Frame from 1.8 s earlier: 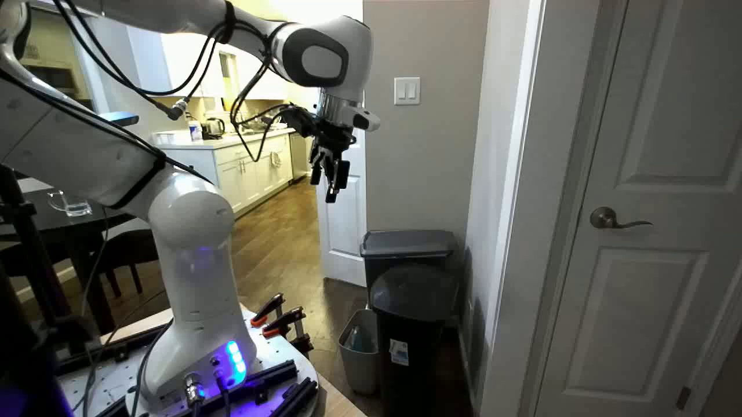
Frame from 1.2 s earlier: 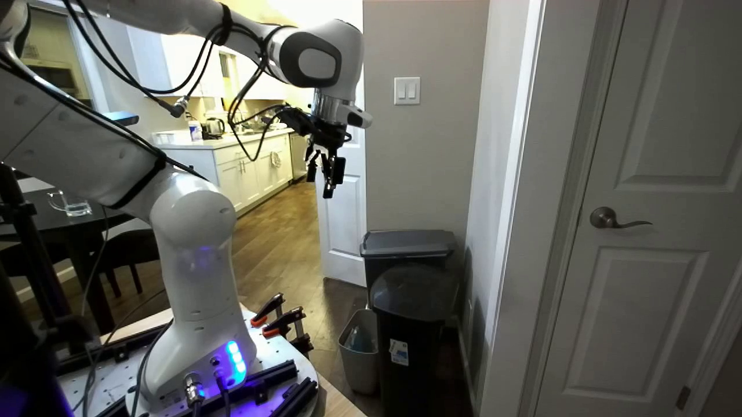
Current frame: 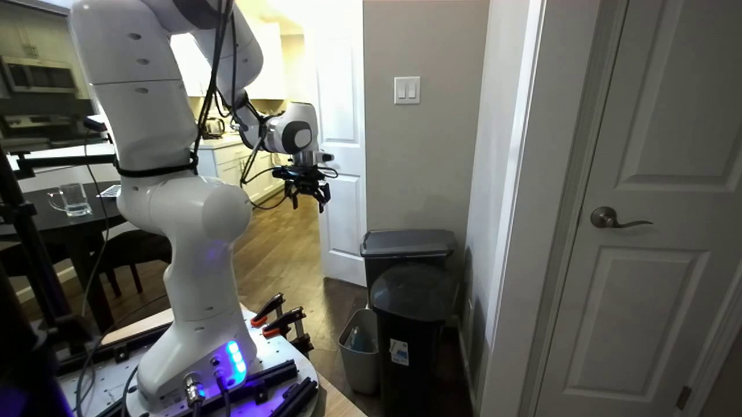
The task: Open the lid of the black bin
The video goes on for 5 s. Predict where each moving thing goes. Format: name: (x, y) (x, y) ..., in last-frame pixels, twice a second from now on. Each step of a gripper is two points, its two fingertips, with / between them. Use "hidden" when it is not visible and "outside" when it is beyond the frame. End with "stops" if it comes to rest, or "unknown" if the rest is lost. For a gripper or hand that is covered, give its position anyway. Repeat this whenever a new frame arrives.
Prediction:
gripper: (320, 213)/(297, 209) (319, 212)/(296, 208) (328, 219)/(305, 217) (350, 233)/(329, 233) (370, 242)/(350, 244) (373, 241)/(353, 244) (373, 250)/(352, 254) (382, 265)/(362, 271) (387, 270)/(369, 279) (389, 274)/(371, 285) (392, 271)/(376, 284)

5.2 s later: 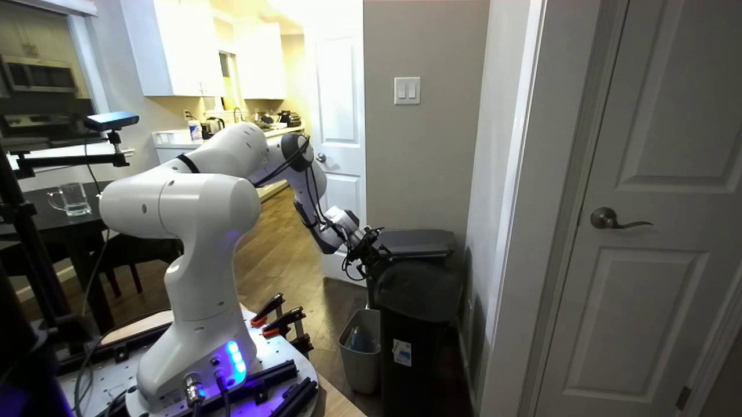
black bin lid: (419, 291) (425, 286) (423, 277) (428, 275) (435, 274) (435, 269) (436, 268) (438, 268) (441, 269) (444, 270) (448, 269)
gripper: (394, 267)/(378, 281) (404, 243)/(390, 259) (413, 231)/(399, 246) (422, 231)/(407, 245) (438, 232)/(419, 242) (442, 226)/(424, 235) (445, 226)/(426, 233) (455, 229)/(435, 231) (454, 229)/(434, 231) (453, 233)/(433, 233) (464, 232)/(444, 230)

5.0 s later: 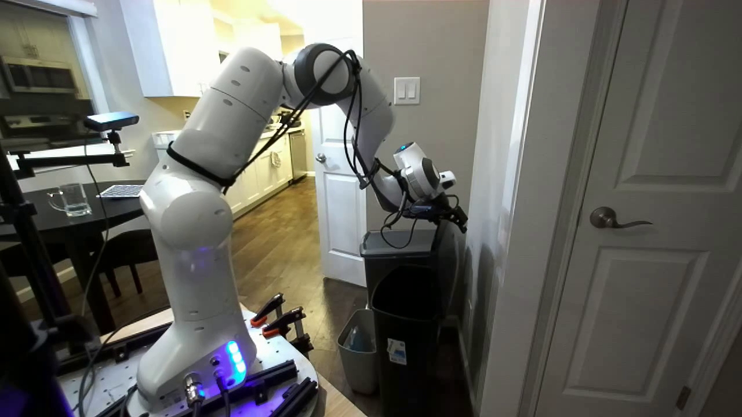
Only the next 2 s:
gripper: (464, 232)/(444, 230) (483, 227)/(464, 222) (497, 209)/(478, 202) (486, 203)/(469, 195) (466, 202)/(450, 191)

